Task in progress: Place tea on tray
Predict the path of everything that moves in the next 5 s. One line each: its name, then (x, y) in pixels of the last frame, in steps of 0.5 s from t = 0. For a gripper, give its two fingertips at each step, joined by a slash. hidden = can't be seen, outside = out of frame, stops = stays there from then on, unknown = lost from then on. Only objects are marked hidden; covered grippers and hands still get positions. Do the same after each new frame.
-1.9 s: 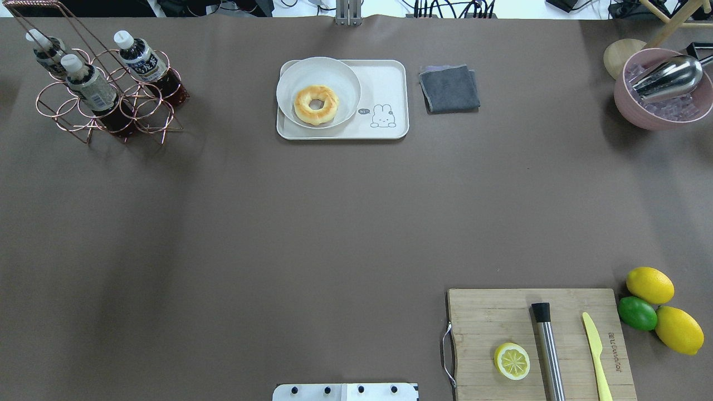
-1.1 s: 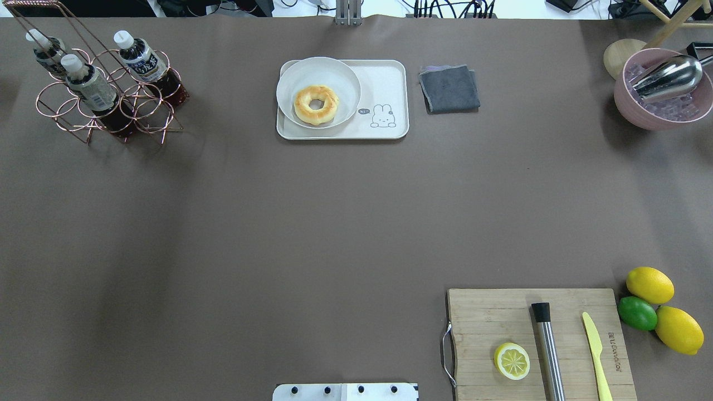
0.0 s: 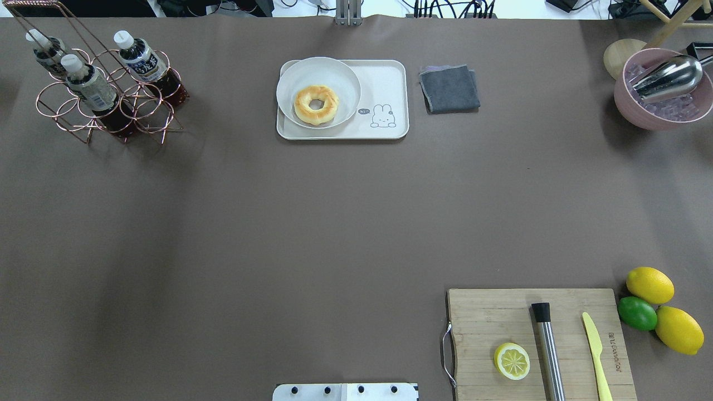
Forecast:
robot's left gripper: outside outside outside outside outside outside outside/(1, 96) (11, 78)/(58, 80) (54, 81)/(101, 85) (52, 69)/(100, 79) (50, 64)/(97, 74)

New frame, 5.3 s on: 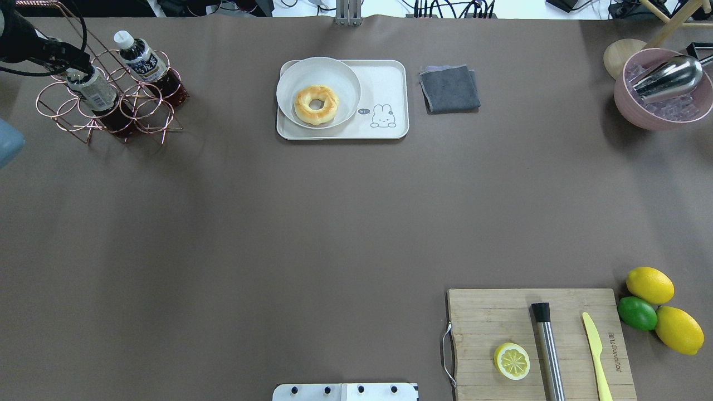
tea bottle with white cap: (101, 99) (101, 99) (101, 99) (101, 99) (100, 98) (97, 94) (92, 87) (76, 70) (58, 57) (56, 58) (123, 113)
robot's left gripper: (55, 60)/(98, 68) (71, 58)/(98, 63) (74, 56)/(100, 61) (73, 58)/(98, 63) (73, 60)/(97, 65) (79, 59)/(95, 62) (70, 43)/(86, 45) (51, 23)/(68, 25) outside outside (80, 66)/(102, 65)

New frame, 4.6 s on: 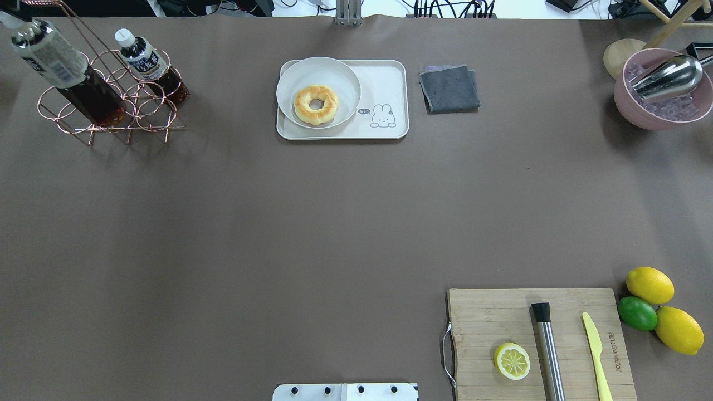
tea bottle with white cap: (69, 75) (145, 129) (230, 151) (290, 179) (331, 199) hidden hidden (348, 211) stops
robot's left gripper: (20, 15)/(41, 15) (107, 81)/(129, 79) (199, 108)/(221, 105) (281, 142)/(301, 139) (326, 170)/(345, 168) (334, 183)/(352, 181) (323, 185)/(358, 181) (306, 179)/(361, 175) (222, 140)/(277, 138) (156, 108)/(207, 105) (58, 108)/(110, 108)
robot's right gripper: outside outside outside outside outside outside outside outside (640, 85)/(684, 89) (573, 88)/(619, 92) (480, 95)/(530, 101)

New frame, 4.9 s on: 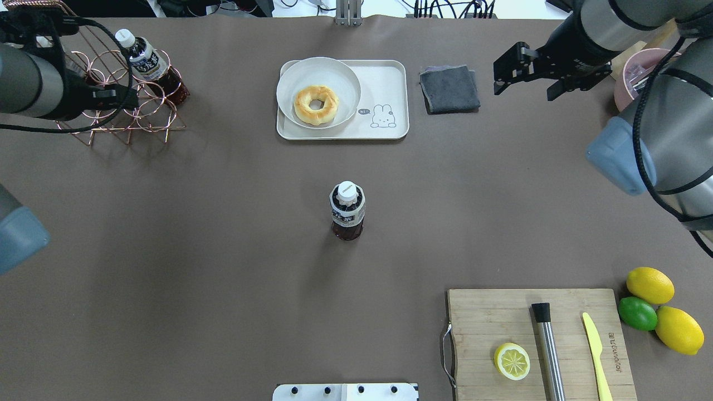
tea bottle with white cap: (348, 211) (348, 211) (348, 211) (348, 211) (348, 211) (348, 211) (348, 211) (348, 211) (349, 211) (361, 185) (376, 150)
robot's left gripper: (82, 106)/(134, 104) outside outside outside outside outside outside outside outside stops
robot's right gripper: (493, 93)/(542, 98) (429, 114)/(480, 121) (372, 149)/(425, 155) (324, 182)/(379, 189) (320, 196)/(373, 200) (325, 195)/(369, 196) (330, 195)/(367, 197) (332, 195)/(365, 197) (340, 197)/(358, 198) (346, 179)/(365, 180) (369, 128)/(388, 130)

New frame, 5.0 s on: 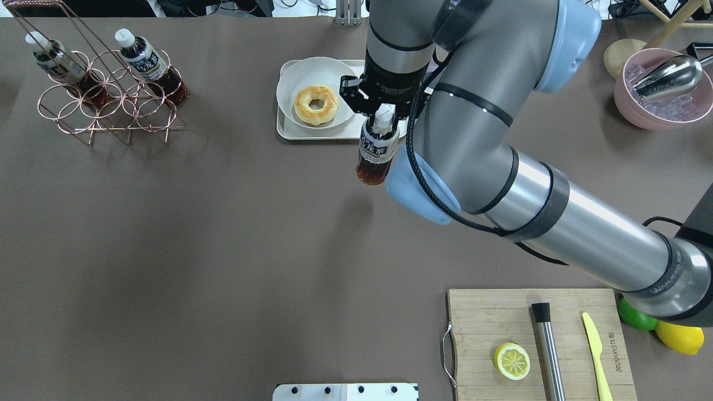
tea bottle with white cap: (378, 147) (394, 86) (402, 65) (397, 64) (387, 70) stops
robot's right gripper: (372, 122)/(391, 124) (391, 48)/(409, 49) (400, 32)/(417, 33) (394, 35)/(410, 36) (384, 43)/(399, 43) (382, 43)/(403, 43) (368, 26)/(414, 27) (384, 21)/(439, 24) (545, 57)/(598, 51) (704, 106)/outside outside

